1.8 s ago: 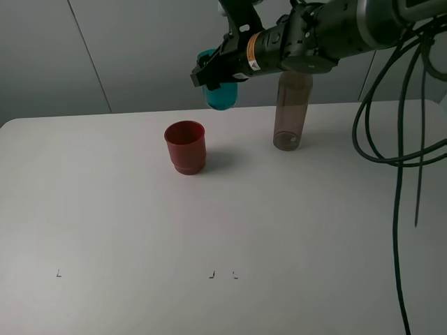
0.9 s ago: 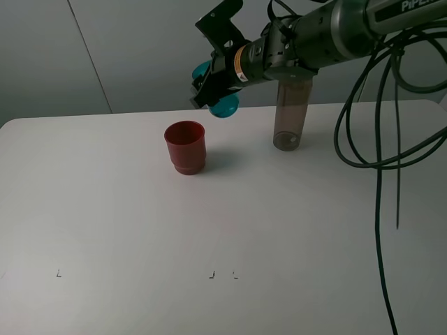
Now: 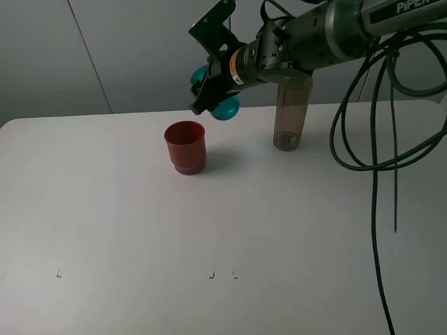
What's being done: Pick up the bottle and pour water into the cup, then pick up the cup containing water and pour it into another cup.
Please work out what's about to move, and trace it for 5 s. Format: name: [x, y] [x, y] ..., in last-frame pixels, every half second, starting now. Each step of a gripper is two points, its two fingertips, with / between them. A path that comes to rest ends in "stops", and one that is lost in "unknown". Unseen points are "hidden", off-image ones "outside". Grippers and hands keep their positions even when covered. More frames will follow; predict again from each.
teal translucent cup: [215, 92] [215, 94] [214, 96] [214, 97] [214, 97] [214, 96] [212, 103] [211, 100] stops
black robot gripper: [193, 94]/[219, 78] [192, 95]/[218, 80] [191, 95]/[218, 82] [190, 96]/[217, 83] [191, 97]/[216, 83] [191, 98]/[216, 82] [191, 106]/[214, 89] [190, 104]/[212, 86] [191, 103]/[210, 81] [192, 110]/[208, 82] [194, 112]/[209, 82]

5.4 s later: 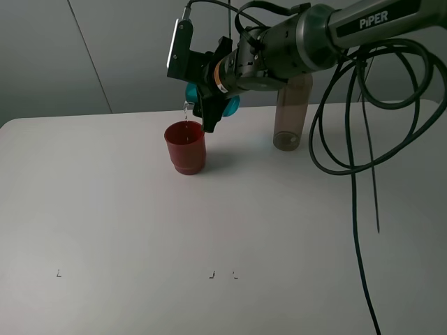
teal translucent cup: [212, 98] [216, 98] [215, 97] [214, 95] [212, 93] [210, 91] [208, 89] [207, 87] [206, 86] stops
black robot gripper: [195, 112]/[209, 82] [198, 114]/[210, 82] [198, 115]/[208, 81] [200, 116]/[206, 79] [200, 116]/[202, 78] [201, 116]/[199, 77] [202, 116]/[195, 76] [204, 115]/[193, 75] [206, 114]/[192, 75] stops

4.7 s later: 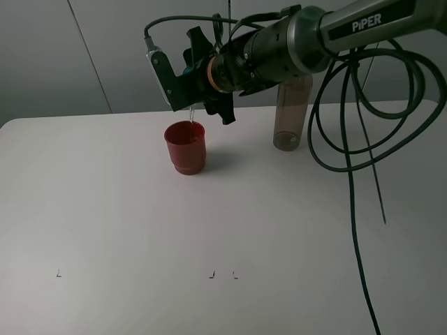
teal translucent cup: [205, 84] [202, 84] [199, 84] [196, 84] [194, 84] [194, 84] [194, 86] [194, 84] [204, 78] [221, 83] [248, 108]
black robot gripper: [208, 112]/[191, 74] [206, 112]/[187, 74] [205, 111]/[184, 75] [205, 111]/[180, 76] [205, 110]/[178, 76] [205, 110]/[177, 77] [201, 111]/[179, 76] [185, 111]/[184, 68] [185, 95]/[201, 63] [194, 88]/[224, 67] [220, 106]/[252, 91]

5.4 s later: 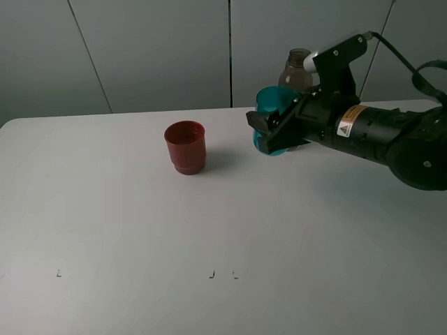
teal translucent cup: [275, 121] [288, 142] [288, 150] [287, 159] [287, 167] stops
black robot gripper: [248, 116]/[281, 103] [263, 136]/[294, 124] [263, 145]/[294, 132] [263, 153]/[294, 141] [263, 161]/[293, 149] [258, 164]/[298, 146] [272, 155]/[312, 138] [322, 127]/[362, 111] outside outside outside

